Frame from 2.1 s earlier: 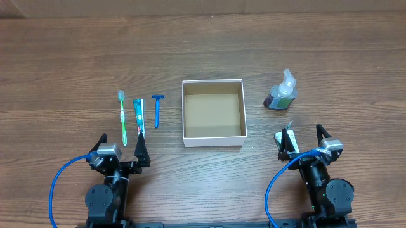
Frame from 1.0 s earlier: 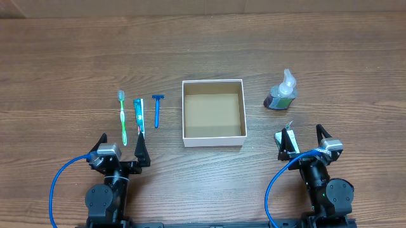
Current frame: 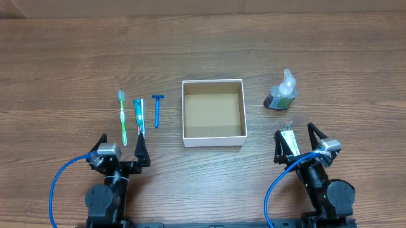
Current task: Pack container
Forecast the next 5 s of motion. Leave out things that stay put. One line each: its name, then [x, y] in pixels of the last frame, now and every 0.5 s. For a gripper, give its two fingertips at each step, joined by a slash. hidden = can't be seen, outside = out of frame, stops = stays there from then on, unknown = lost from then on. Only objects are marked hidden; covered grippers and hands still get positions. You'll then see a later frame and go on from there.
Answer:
right gripper: [277, 131]/[310, 123] [291, 91]/[327, 91] [281, 67]/[316, 70] [279, 77]/[312, 78] [274, 83]/[306, 83] [274, 86]/[300, 86] [277, 85]/[297, 85] [280, 84]/[295, 84] [281, 84]/[294, 84] [282, 83]/[292, 83] [280, 80]/[291, 80]

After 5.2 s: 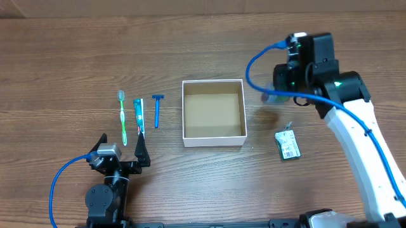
clear soap pump bottle: [279, 87] [252, 87] [232, 88] [227, 88] [228, 86] [232, 89] [235, 92] stops
right gripper: [279, 79]/[291, 79] [247, 79]/[259, 77] [225, 80]/[236, 77] [220, 78]/[231, 75] [222, 75]/[233, 73] [226, 77]/[237, 75] [226, 79]/[243, 77] [249, 73]/[279, 72] [278, 96]/[308, 99] [262, 101]/[289, 103] [255, 101]/[277, 103]

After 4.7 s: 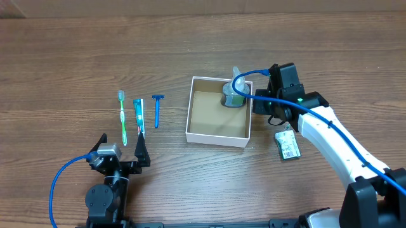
right gripper: [256, 103]/[282, 105] [254, 99]/[274, 101] [251, 97]/[261, 99] [250, 99]/[260, 100] [259, 104]/[267, 105] [239, 128]/[246, 126] [240, 133]/[247, 131] [240, 133]/[248, 131] [248, 125]/[263, 124] [283, 124]/[308, 127] [275, 141]/[301, 143]

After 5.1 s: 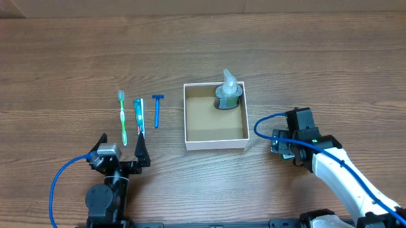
green and white soap packet: [287, 144] [287, 143] [282, 131] [258, 111] [223, 118] [216, 125] [212, 129] stops
left gripper: [105, 134]/[141, 132] [105, 134]/[141, 132] [105, 134]/[141, 132] [105, 134]/[141, 132] [105, 134]/[141, 132] [105, 134]/[141, 132] [105, 134]/[141, 132] [105, 134]/[141, 132] [110, 137]/[144, 135] [120, 142]/[151, 140] [101, 126]/[135, 119]
right gripper: [273, 143]/[300, 145] [275, 143]/[298, 144] [273, 133]/[293, 133] [250, 115]/[270, 114] [218, 119]/[239, 116] [218, 120]/[244, 116] [245, 114]/[274, 114] [296, 99]/[328, 110] stops

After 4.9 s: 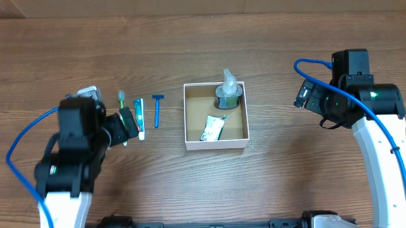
green toothbrush: [122, 118] [122, 118] [122, 118] [122, 119] [122, 120] [128, 94] [191, 106] [204, 112] [201, 116] stops
left gripper: [100, 128]/[134, 121] [108, 111]/[139, 107] [112, 112]/[134, 109] [115, 113]/[129, 110] [118, 113]/[124, 112] [125, 91]/[131, 90] [189, 104]/[195, 105] [202, 109]/[208, 110] [197, 112]/[208, 113] [161, 111]/[179, 112] [134, 116]/[154, 116]

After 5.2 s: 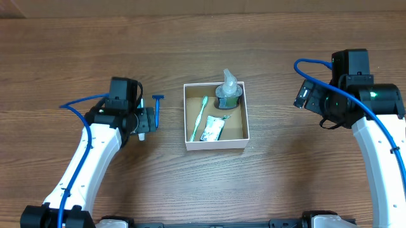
teal toothpaste tube: [140, 118] [140, 118] [138, 113] [137, 107] [136, 103] hidden hidden [191, 118] stops
left gripper: [130, 120]/[150, 120] [132, 125]/[151, 125] [132, 119]/[147, 119] [132, 112]/[143, 112] [148, 110]/[156, 110] [187, 115]/[195, 115] [189, 112]/[199, 112] [167, 104]/[181, 103] [158, 106]/[171, 105] [155, 110]/[166, 110] [154, 112]/[162, 112]

